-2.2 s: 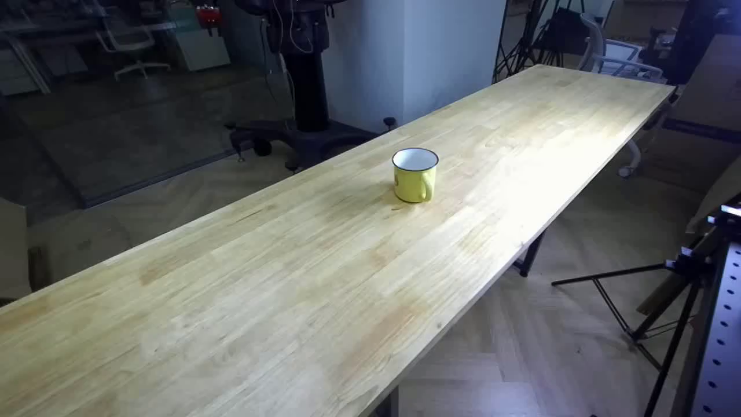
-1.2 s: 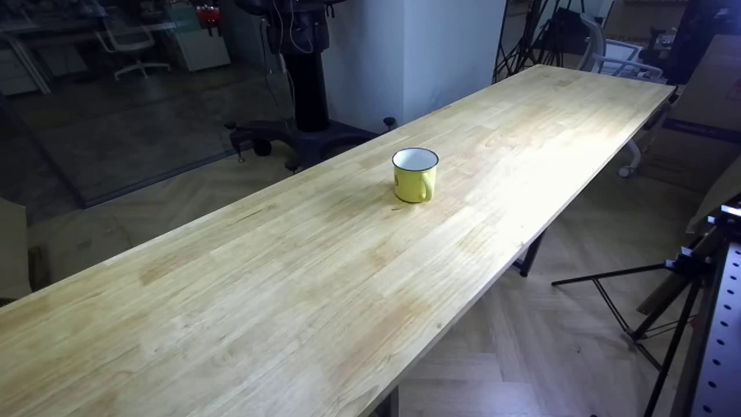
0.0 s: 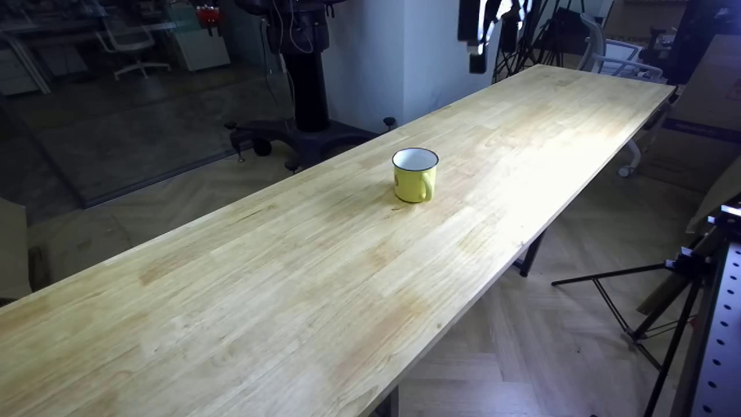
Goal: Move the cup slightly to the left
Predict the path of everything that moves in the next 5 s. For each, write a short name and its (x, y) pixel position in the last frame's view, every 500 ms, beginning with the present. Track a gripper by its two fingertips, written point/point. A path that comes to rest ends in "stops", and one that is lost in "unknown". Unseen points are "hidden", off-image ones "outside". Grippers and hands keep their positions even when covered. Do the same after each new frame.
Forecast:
yellow mug: (415, 175) (415, 175) (415, 175) (415, 175) (415, 175) (415, 175) (415, 175) (417, 175) (422, 176) (427, 177) (430, 178)
gripper: (508, 50)/(479, 70) (457, 77)/(430, 98) (428, 76)/(397, 93) (414, 110)/(381, 124) (410, 142)/(377, 154) (408, 152)/(374, 163) (413, 163)/(379, 174) (404, 172)/(388, 178) (417, 172)/(414, 174) (424, 170)/(423, 172) (429, 171)/(428, 173)

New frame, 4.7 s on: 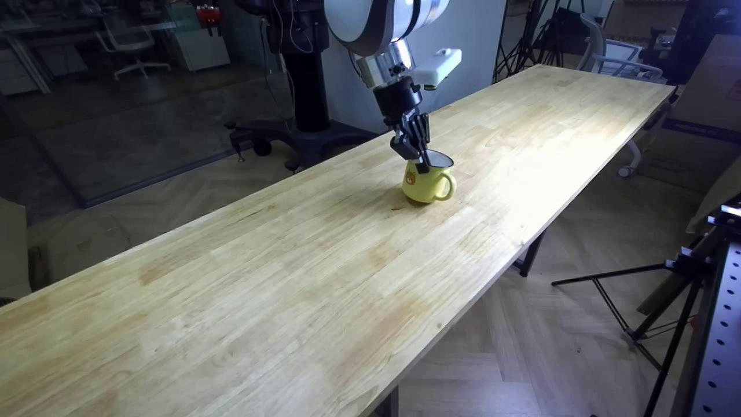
yellow mug: (428, 177) (431, 179) (434, 181) (435, 183) (433, 187) (424, 190) (411, 191) (390, 189) (373, 188) stops
gripper: (426, 170)/(425, 172) (430, 171)/(429, 173) (433, 172)/(432, 174) (434, 173)/(432, 174) (433, 182)/(432, 184) (419, 189)/(419, 191) (397, 189)/(396, 192) (372, 192)/(371, 194) (352, 188)/(351, 191) (351, 188)/(350, 191) (355, 178)/(348, 192)

